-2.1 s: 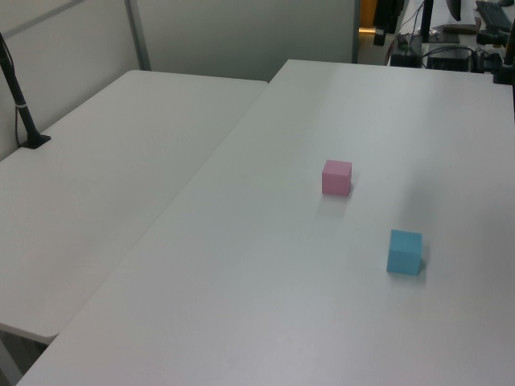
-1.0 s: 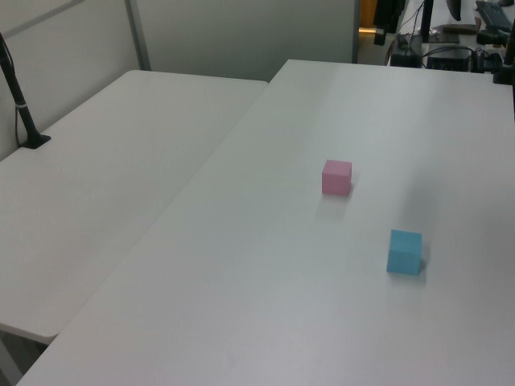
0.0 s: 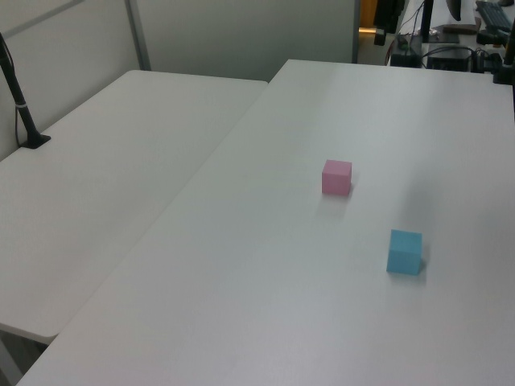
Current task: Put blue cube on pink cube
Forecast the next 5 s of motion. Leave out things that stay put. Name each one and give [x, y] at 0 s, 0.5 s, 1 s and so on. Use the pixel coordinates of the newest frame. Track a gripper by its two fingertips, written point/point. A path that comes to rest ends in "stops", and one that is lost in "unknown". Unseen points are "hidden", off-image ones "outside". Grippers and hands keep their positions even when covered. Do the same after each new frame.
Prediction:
blue cube: [405, 253] [405, 253] [405, 253] [405, 253] [405, 253] [405, 253] [405, 253] [405, 253] [405, 252] [402, 248] [389, 230]
gripper: [390, 34]/[379, 46] [391, 35]/[381, 47] [397, 36]/[388, 48] [403, 35]/[396, 47] [410, 83]/[406, 100] [409, 156]/[405, 178] [420, 204]/[421, 228] [416, 233]/[416, 258] [411, 228]/[409, 252] [405, 239]/[404, 258] [394, 223]/[389, 240]

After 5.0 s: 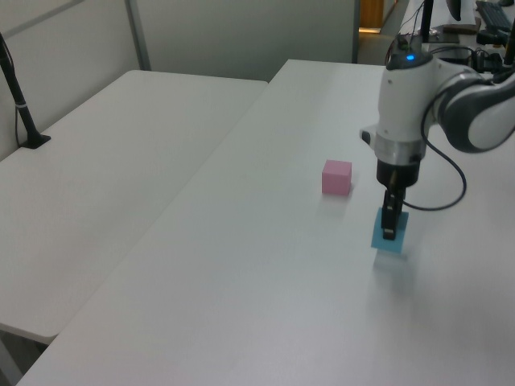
blue cube: [389, 231] [373, 171] [360, 105] [351, 91] [344, 88] [334, 107] [334, 133] [339, 140] [340, 147] [340, 153] [342, 158]
gripper: [394, 224]/[390, 241] [379, 171]/[373, 185] [366, 99]/[360, 110] [356, 85]/[349, 95] [349, 82]/[342, 91] [339, 101]/[333, 111] [339, 126]/[332, 137] [347, 134]/[342, 146] [344, 140]/[338, 152] [345, 144]/[339, 156] [349, 142]/[340, 162]

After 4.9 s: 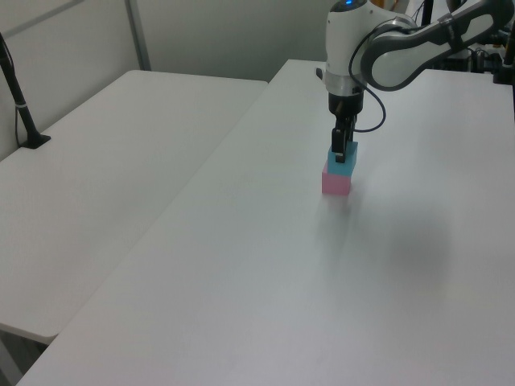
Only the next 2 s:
gripper: [348, 145]/[341, 162] [349, 137]/[339, 157] [365, 83]/[352, 102] [391, 37]/[378, 51] [394, 33]/[380, 45]

